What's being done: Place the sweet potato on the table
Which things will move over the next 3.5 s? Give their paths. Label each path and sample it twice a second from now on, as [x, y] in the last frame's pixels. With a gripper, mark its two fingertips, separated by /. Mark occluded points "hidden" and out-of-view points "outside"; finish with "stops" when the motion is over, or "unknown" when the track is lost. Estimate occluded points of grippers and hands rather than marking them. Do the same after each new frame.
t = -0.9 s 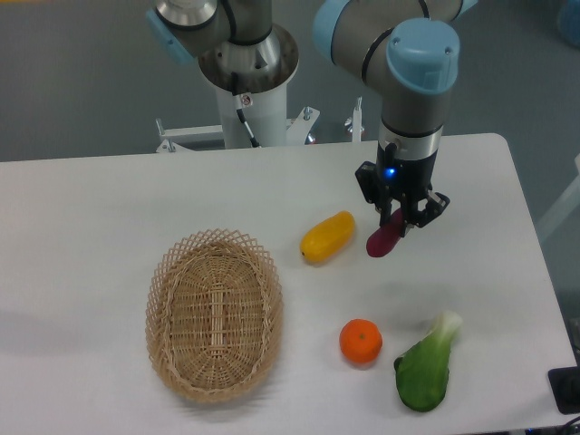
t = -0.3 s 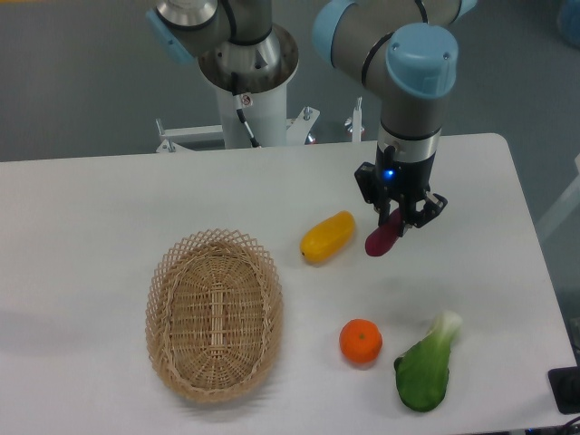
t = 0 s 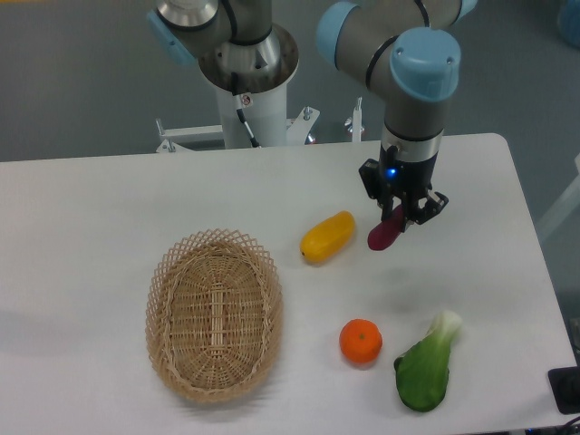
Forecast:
purple sweet potato: [389, 227] [391, 223] [389, 241] [389, 245] stops
gripper: [403, 227]/[387, 218] [406, 222]/[392, 213] [402, 243]/[389, 233] [400, 249]/[387, 239] [412, 255]/[379, 232] [438, 253]/[394, 230] [501, 236]/[446, 217] [518, 203]/[466, 178]

